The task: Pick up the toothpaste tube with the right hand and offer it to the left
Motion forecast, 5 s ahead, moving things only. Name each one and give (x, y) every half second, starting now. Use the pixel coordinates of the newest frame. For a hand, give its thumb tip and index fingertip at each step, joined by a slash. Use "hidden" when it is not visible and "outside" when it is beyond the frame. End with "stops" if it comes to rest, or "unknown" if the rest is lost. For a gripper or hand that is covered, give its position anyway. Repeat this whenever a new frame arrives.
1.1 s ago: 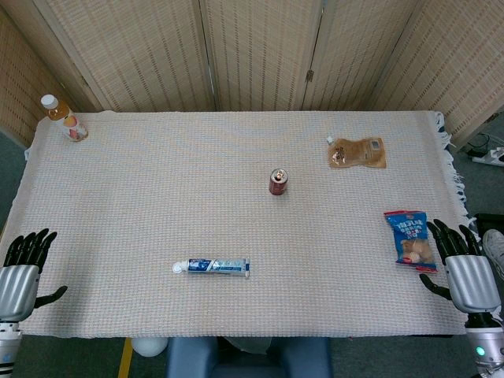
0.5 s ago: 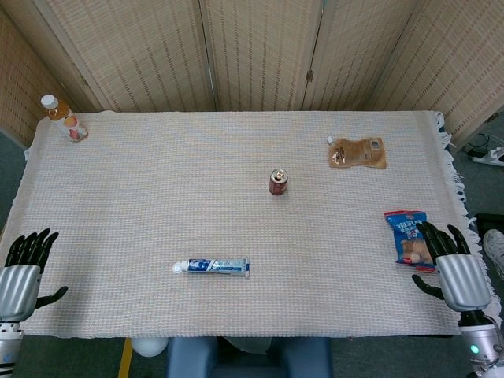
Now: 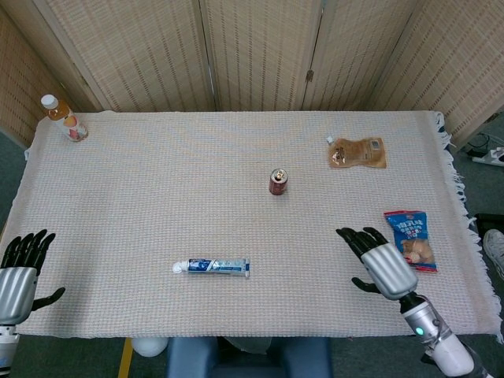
blue and white toothpaste tube: (213, 267) (213, 267) (213, 267) (210, 262) (209, 263) (209, 265) (213, 258) (217, 253) (211, 260) (208, 267) (208, 269)
left robot hand: (64, 289)/(54, 234) (58, 295)/(46, 240) (56, 297)/(44, 241) (53, 298)/(41, 242) (52, 298)/(41, 242) (57, 294)/(47, 238) (82, 278)/(77, 223) (127, 264)/(129, 208) (161, 266)/(168, 211) (175, 268)/(183, 212) (179, 274)/(185, 213)
right robot hand: (353, 279)/(337, 230) (268, 285)/(242, 245) (229, 282)/(206, 253) (217, 273)/(199, 248) (213, 273)/(198, 253) (212, 272)/(201, 256) (215, 266)/(208, 250) (220, 261)/(217, 244) (215, 268)/(214, 250) (212, 275)/(210, 257) (211, 277)/(209, 260)

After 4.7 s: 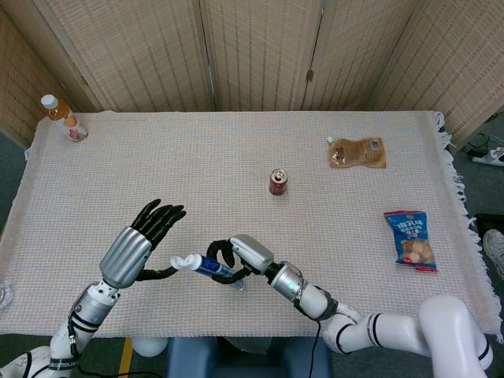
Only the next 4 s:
blue and white toothpaste tube: (209, 269) (207, 269) (203, 271) (192, 274) (188, 274) (187, 274) (194, 273) (233, 261) (247, 264)
left robot hand: (177, 269)/(185, 213) (180, 278)/(185, 214) (181, 287)/(188, 217) (187, 285)/(202, 222) (194, 283)/(208, 224) (198, 283)/(210, 224) (197, 281)/(207, 222) (172, 262)/(175, 206) (157, 255)/(154, 204)
right robot hand: (213, 277)/(210, 259) (210, 278)/(208, 260) (204, 279)/(202, 261) (194, 284)/(190, 264) (191, 286)/(185, 264) (192, 287)/(185, 264) (196, 284)/(191, 264) (235, 269)/(229, 253) (249, 254)/(229, 230)

